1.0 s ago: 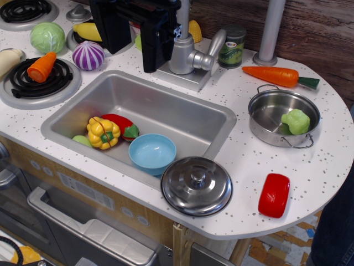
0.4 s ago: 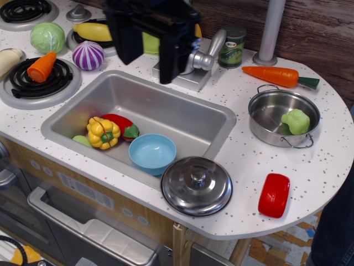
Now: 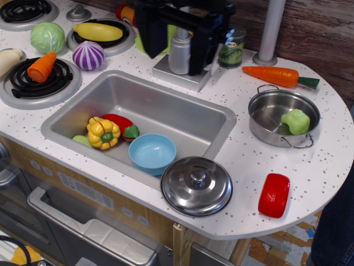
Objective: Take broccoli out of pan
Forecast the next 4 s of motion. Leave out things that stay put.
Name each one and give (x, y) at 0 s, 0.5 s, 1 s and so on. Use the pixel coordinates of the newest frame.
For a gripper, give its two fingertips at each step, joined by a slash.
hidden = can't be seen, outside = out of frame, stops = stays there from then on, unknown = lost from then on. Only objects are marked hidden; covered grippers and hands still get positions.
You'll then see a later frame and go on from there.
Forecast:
green toy broccoli: (296, 121) (296, 121) (296, 121) (296, 121) (296, 121) (295, 121) (296, 120) (294, 109) (285, 96)
black robot gripper: (154, 56)/(195, 74) (235, 65)/(277, 81) (272, 83)/(311, 97) (279, 102)/(315, 116) (280, 106)/(314, 120) (275, 117)/(309, 129) (279, 124)/(310, 134) (277, 112)/(307, 121) (268, 99)/(298, 108)

